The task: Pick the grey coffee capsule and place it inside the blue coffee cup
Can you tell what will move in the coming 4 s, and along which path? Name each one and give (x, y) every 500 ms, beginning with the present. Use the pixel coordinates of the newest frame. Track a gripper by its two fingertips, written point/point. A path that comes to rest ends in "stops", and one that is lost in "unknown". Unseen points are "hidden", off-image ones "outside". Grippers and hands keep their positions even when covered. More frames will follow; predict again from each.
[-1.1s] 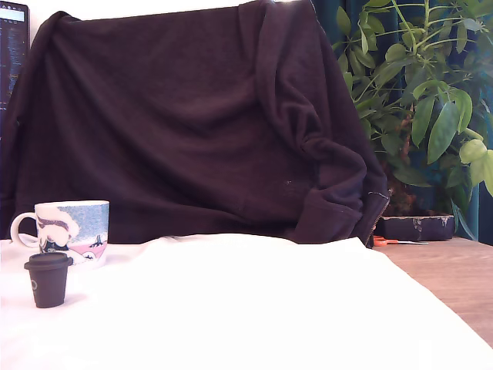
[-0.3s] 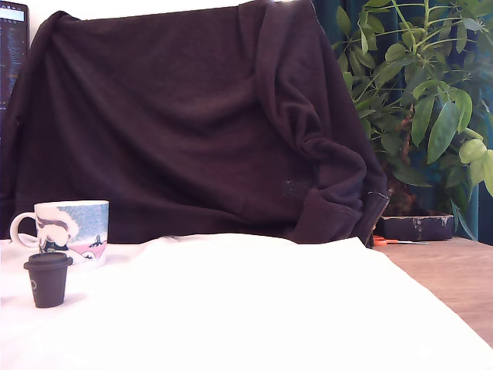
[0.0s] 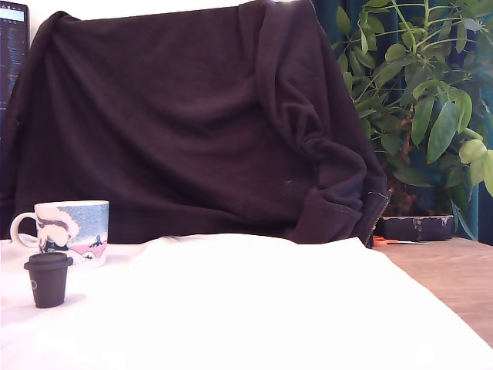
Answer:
grey coffee capsule: (49, 279) (49, 279) (49, 279) (58, 234) (68, 189) (76, 153) hidden hidden hidden
gripper: outside (13, 195)/(33, 187) (33, 231)/(76, 229) (42, 287)/(75, 290) (87, 180)/(103, 180) (73, 161)/(89, 162) (69, 174)/(104, 176) (56, 123)/(90, 127) outside

